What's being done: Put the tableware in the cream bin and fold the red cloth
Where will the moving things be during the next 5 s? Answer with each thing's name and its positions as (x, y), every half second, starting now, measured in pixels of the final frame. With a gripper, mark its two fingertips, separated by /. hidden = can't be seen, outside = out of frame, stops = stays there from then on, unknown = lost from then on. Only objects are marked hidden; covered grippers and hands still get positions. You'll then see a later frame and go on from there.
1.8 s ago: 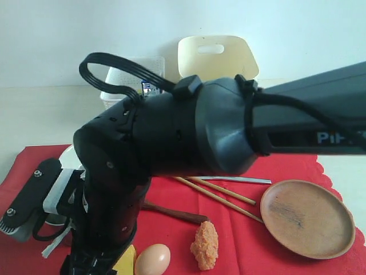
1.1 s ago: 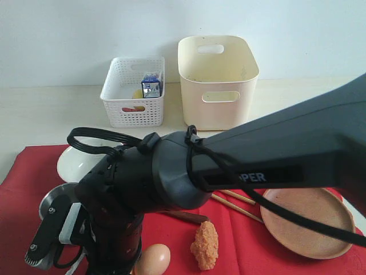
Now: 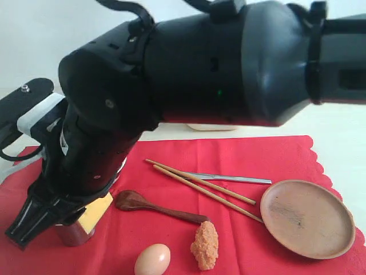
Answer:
yellow cheese wedge: (93, 211) (99, 165) (112, 113) (142, 116) (169, 125) (169, 125) (169, 125) hidden hidden hidden hidden
wooden chopstick: (200, 182) (200, 182) (200, 182) (207, 180) (214, 179) stops
robot's right gripper: (51, 215)/(80, 184) (53, 170)/(81, 141) (76, 103)/(102, 85) (96, 68)/(96, 68) (137, 106)/(152, 97) (136, 129)/(178, 122) (144, 128)/(184, 129) (152, 128)/(177, 129) (160, 129)/(182, 128) (138, 118)/(162, 113) (76, 86)/(105, 82)

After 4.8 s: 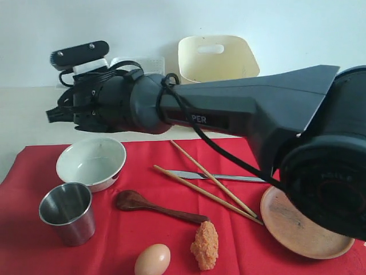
yellow cheese wedge: hidden hidden (119, 91) hidden hidden hidden hidden (125, 96) stops
robot's right gripper: (87, 105)/(115, 98) (109, 76)/(133, 80) (101, 69)/(131, 76) (67, 55)/(109, 66) (1, 41)/(57, 31) (90, 112)/(119, 87) (145, 140)/(172, 109) (183, 164)/(212, 131) (195, 153)/(226, 133) (171, 269)/(171, 224) outside/(146, 245)

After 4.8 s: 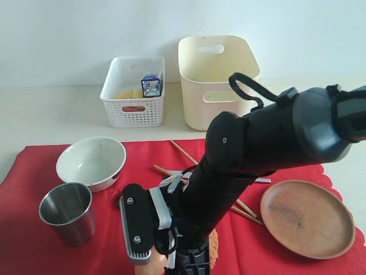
brown egg: (153, 260) (143, 253) (127, 241) hidden hidden hidden hidden hidden hidden hidden hidden
blue milk carton: (152, 87) (152, 87) (152, 87) hidden hidden hidden hidden hidden hidden (151, 78) (151, 78)
robot's right gripper: outside/(153, 242) outside/(147, 247) (126, 270)/(135, 232) (58, 181)/(90, 160) (75, 143)/(105, 131) (89, 84)/(116, 79) (105, 81)/(128, 80) (97, 88)/(133, 85) (59, 79)/(93, 81) (68, 124)/(70, 124) (123, 136)/(123, 136)

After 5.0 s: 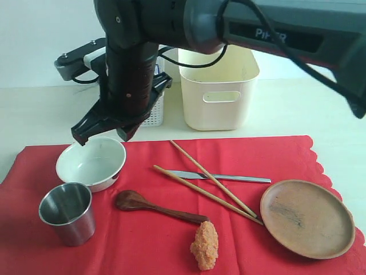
orange fried chicken piece: (205, 245) (205, 245) (205, 245) (205, 245) (208, 246) (164, 175) (107, 86) (101, 82) (109, 67) hidden hidden
robot's right gripper: (123, 136)/(123, 136) (193, 155)/(193, 155) (216, 222)/(227, 214) (189, 252)/(216, 236) (187, 259)/(212, 246) (173, 218)/(194, 205) (88, 71)/(113, 66) (92, 88)/(111, 85) (99, 64)/(118, 64) (112, 77)/(130, 79) (95, 69)/(131, 74)

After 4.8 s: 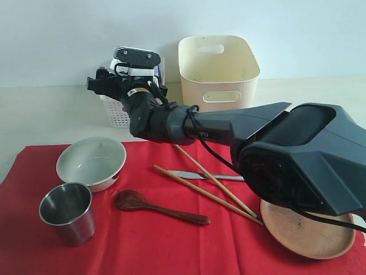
white bowl: (91, 163) (91, 163) (91, 163) (91, 163) (93, 145) (95, 126) (105, 105) (147, 74) (190, 44) (214, 40) (214, 76)
robot's right gripper: (103, 72)/(138, 77) (76, 59)/(106, 64) (55, 86)/(86, 84) (102, 133)/(129, 123) (107, 153)/(133, 145) (118, 146)/(120, 145) (129, 79)/(132, 78) (183, 14)/(186, 12) outside (230, 29)/(232, 28) (226, 67)/(228, 66)

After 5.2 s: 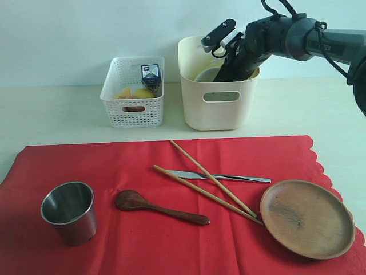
white bowl: (217, 89) (223, 95) stops
wooden chopstick: (214, 179) (214, 179) (214, 179) (214, 179) (214, 179) (214, 179) (214, 179) (214, 179) (211, 181) (204, 140) (196, 27)
wooden chopstick: (209, 195) (209, 195) (209, 195) (209, 195) (209, 195) (209, 195) (209, 195) (209, 195) (209, 194) (206, 147) (194, 34)
robot's right gripper: (226, 79)/(231, 75) (219, 71)/(240, 55) (232, 17)/(258, 3) (248, 52)/(276, 41) (237, 113)/(260, 104) (226, 199)/(234, 175) (206, 219)/(218, 194) (213, 213)/(229, 187) (215, 214)/(228, 195) (207, 173)/(212, 166) (189, 39)/(197, 35)

